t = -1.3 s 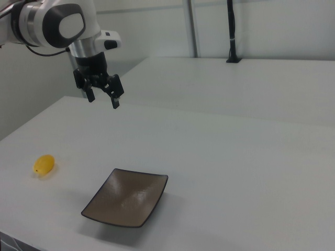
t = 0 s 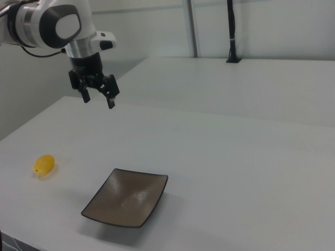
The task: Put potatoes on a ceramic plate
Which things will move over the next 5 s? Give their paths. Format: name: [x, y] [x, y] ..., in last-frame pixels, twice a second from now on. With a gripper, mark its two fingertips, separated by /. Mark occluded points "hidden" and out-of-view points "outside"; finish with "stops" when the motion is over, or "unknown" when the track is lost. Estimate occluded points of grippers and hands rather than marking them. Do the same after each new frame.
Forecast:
yellow potato: [44, 165] [44, 165] [44, 165] [44, 165] [44, 165] [44, 165] [44, 165] [44, 165] [44, 164] [41, 151] [39, 139]
gripper: [112, 107]/[90, 102] [87, 98]/[64, 93] [51, 95]/[30, 91] [35, 113]/[15, 110] [34, 135]/[16, 131] [44, 159]/[26, 156] [51, 162]/[33, 160] [52, 163]/[34, 163] [54, 166]/[41, 167] [54, 166]/[42, 166] [50, 144]/[37, 145]

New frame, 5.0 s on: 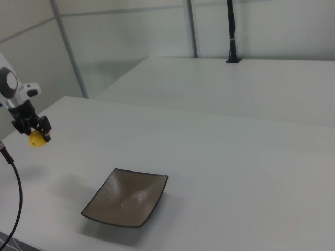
yellow potato: [39, 138] [59, 117] [78, 103] [98, 129] [117, 155] [119, 171] [121, 186] [122, 195] [122, 196] stops
gripper: [49, 141]/[37, 142] [61, 112]/[49, 111] [90, 106]/[77, 103] [120, 126]/[105, 124] [129, 160]/[114, 157] [132, 184]/[117, 181] [133, 197]/[119, 194] [137, 197]/[115, 192] [134, 159]/[114, 153] [111, 106]/[93, 99] [109, 99]/[86, 92]

